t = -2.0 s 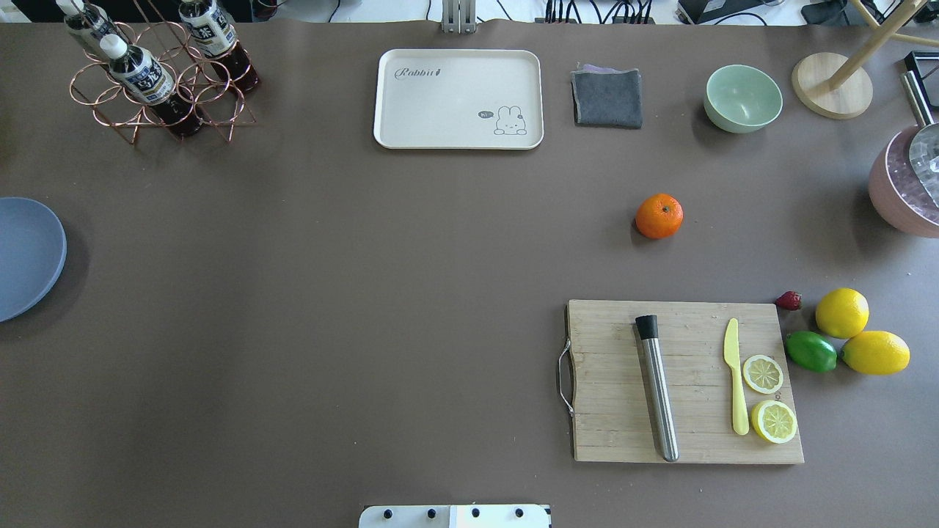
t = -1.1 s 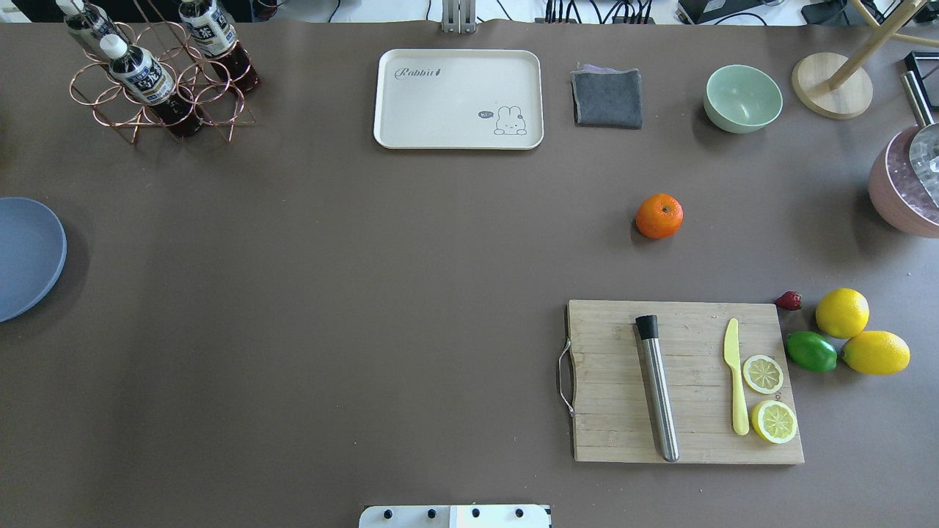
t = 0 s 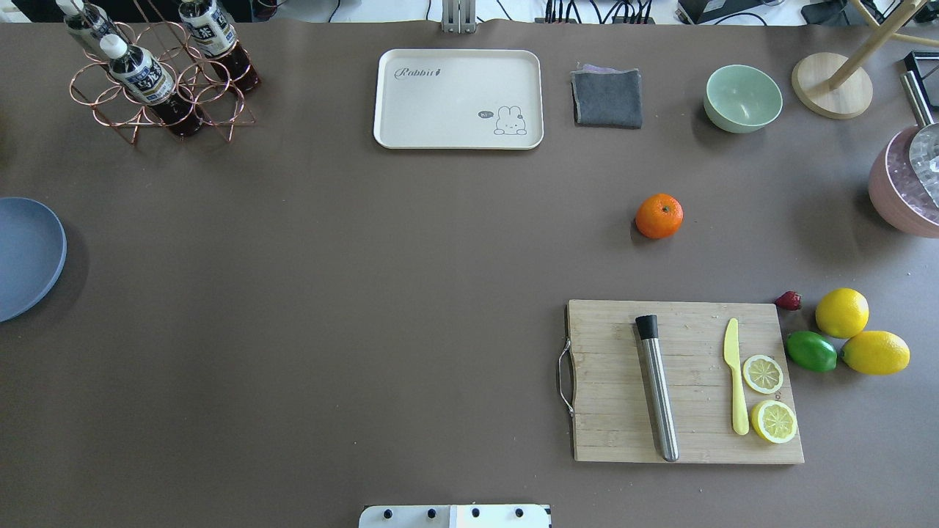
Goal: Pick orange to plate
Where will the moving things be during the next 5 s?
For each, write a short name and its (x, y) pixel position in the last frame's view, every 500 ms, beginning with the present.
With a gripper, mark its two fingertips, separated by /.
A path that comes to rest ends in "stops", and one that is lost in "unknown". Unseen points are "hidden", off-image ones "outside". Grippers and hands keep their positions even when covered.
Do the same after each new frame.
blue plate: (0, 261) (0, 261) (0, 261) (0, 261) (0, 269) (4, 303) (44, 275) (84, 247) (203, 258) (326, 273) (450, 287)
robot's left gripper: outside outside outside outside outside outside outside (22, 239)/(24, 239) (177, 260)/(179, 260) (302, 275)/(304, 275) (386, 297)/(388, 297)
robot's right gripper: outside outside outside outside outside outside outside (906, 160)/outside (792, 181)/(852, 182) (731, 189)/(789, 191) (696, 191)/(751, 191)

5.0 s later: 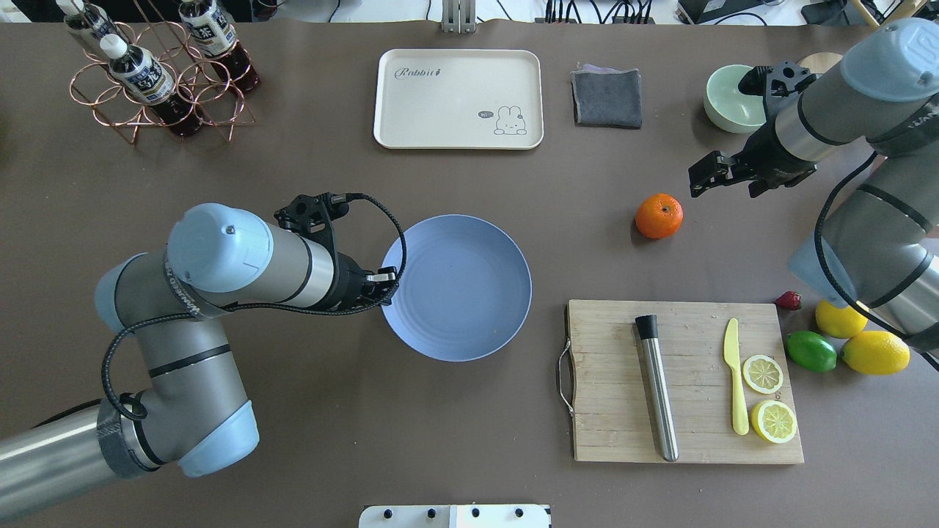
orange: (659, 216) (659, 216) (659, 216) (659, 216) (659, 216) (653, 214) (637, 210) (591, 222) (526, 255) (494, 279) (482, 294)
robot's left gripper: (388, 298)/(390, 298) (401, 307)/(404, 306) (399, 310)/(401, 310) (382, 318)/(415, 310) (372, 318)/(422, 305) (373, 317)/(423, 304) (356, 279)/(406, 266) (288, 223)/(341, 225) (235, 189)/(288, 193) (199, 202)/(251, 208) (179, 208)/(230, 215)
robot's right gripper: (695, 192)/(750, 192) (674, 210)/(726, 210) (663, 221)/(715, 221) (646, 210)/(698, 211) (632, 202)/(683, 204) (634, 213)/(683, 214) (624, 210)/(665, 211) (577, 216)/(619, 220) (497, 244)/(541, 249) (470, 275)/(514, 278) (462, 288)/(505, 291)

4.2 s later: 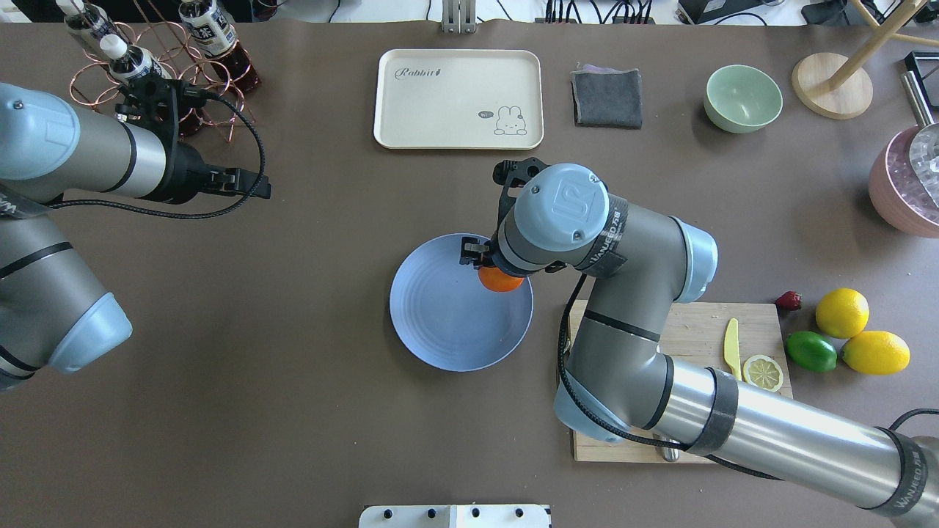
orange: (502, 270) (489, 285) (476, 297) (460, 292) (450, 284) stops
robot's left gripper: (217, 188)/(270, 192) (188, 209)/(239, 216) (172, 203)/(224, 210) (161, 197)/(212, 205) (149, 202)/(201, 210) (27, 196)/(82, 210) outside outside outside stops
robot's right gripper: (480, 259)/(524, 264) (467, 281)/(510, 284) (455, 292)/(498, 296) (438, 288)/(481, 294) (463, 243)/(518, 257) (634, 218)/(699, 224) (836, 199)/(903, 192) outside outside stops

